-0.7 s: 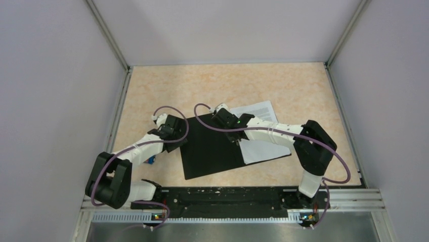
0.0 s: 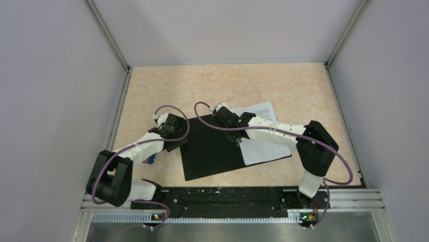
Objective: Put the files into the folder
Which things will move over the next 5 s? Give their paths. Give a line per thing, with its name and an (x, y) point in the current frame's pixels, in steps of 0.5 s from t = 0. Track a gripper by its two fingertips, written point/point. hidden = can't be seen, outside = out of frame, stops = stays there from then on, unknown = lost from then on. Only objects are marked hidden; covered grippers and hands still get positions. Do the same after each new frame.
robot's left gripper: (174, 147)/(183, 142) (174, 147)/(183, 142) (174, 147)/(183, 142) (174, 147)/(183, 142) (174, 147)/(183, 142) (174, 147)/(183, 142) (174, 147)/(183, 142) (174, 147)/(185, 141) (174, 143)/(189, 135) (174, 145)/(190, 137) (181, 146)/(195, 139)
robot's right gripper: (233, 135)/(234, 134) (233, 134)/(235, 133) (234, 134)/(235, 134) (240, 141)/(240, 141) (242, 144)/(242, 144) (242, 145)/(242, 145) (239, 144)/(239, 144) (239, 140)/(242, 139) (239, 140)/(243, 138) (239, 140)/(240, 140) (242, 137)/(242, 137)

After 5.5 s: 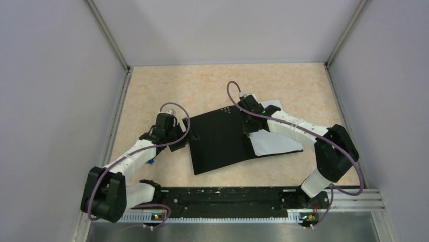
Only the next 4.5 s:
teal folder with black interior: (241, 134) (242, 133) (243, 134) (233, 138) (230, 136) (245, 137) (254, 136) (256, 139) stops
white printed paper sheets: (269, 128) (271, 128) (271, 128) (259, 137) (255, 139) (256, 139) (257, 139) hidden hidden hidden
robot's left gripper: (185, 145)/(199, 138) (191, 145)/(203, 136) (195, 145)/(204, 133) (193, 135)/(203, 124) (191, 123)/(203, 114) (213, 118)/(226, 113) (250, 119)/(261, 117) (253, 131)/(265, 128) (216, 114)/(234, 113) (193, 119)/(213, 118)
robot's right gripper: (246, 129)/(247, 129) (248, 127)/(248, 127) (248, 129)/(249, 129) (236, 141)/(237, 141) (218, 139)/(226, 140) (238, 110)/(254, 112) (262, 103)/(282, 106) (268, 109)/(290, 112) (261, 112)/(283, 115) (254, 113)/(274, 116)

